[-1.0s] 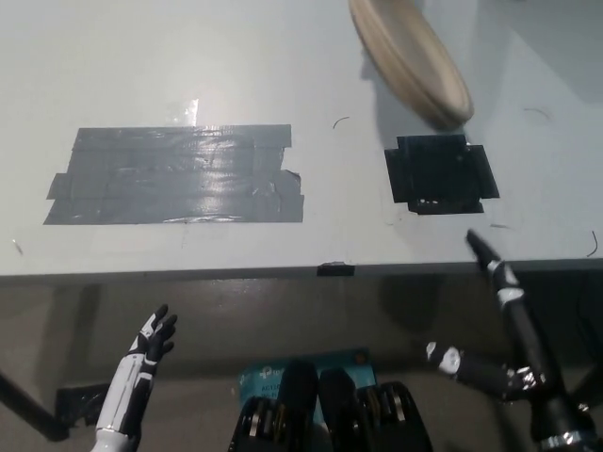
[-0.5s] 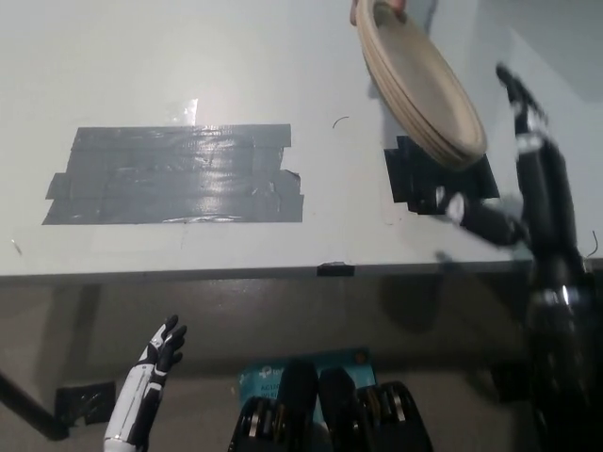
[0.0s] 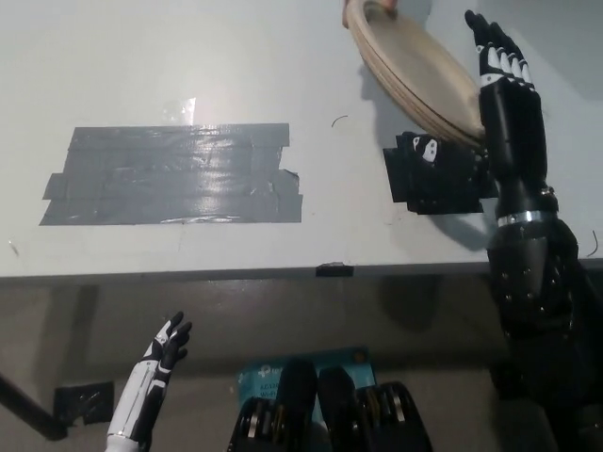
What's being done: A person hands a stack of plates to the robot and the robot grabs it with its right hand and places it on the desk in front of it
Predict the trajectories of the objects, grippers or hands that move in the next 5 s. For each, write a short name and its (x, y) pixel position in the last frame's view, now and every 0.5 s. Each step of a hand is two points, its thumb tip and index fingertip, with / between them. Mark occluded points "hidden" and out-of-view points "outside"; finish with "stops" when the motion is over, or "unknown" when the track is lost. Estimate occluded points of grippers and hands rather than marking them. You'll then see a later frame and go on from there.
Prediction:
stack of beige plates: (419, 71) (416, 60) (419, 72) (441, 41) (456, 57) (437, 150) (427, 142) (427, 146) (431, 159) stops
left robot hand: (175, 339)/(181, 313) (177, 336)/(183, 311) (177, 337)/(183, 311) (177, 338)/(183, 311) (178, 331)/(185, 304) (179, 327)/(186, 300) (181, 329)/(187, 302) (186, 332)/(187, 303) stops
right robot hand: (404, 136)/(469, 12) (406, 129)/(429, 29) (436, 124)/(449, 101) (447, 83)/(477, 73) (469, 102)/(494, 91) (454, 185)/(466, 157) (435, 185)/(433, 96) (433, 196)/(433, 96) (450, 234)/(446, 119) (441, 297)/(438, 174) (413, 360)/(438, 241)
human hand: (392, 13)/(346, 25) outside (374, 22)/(342, 40) (375, 11)/(366, 38) outside outside outside outside outside outside outside

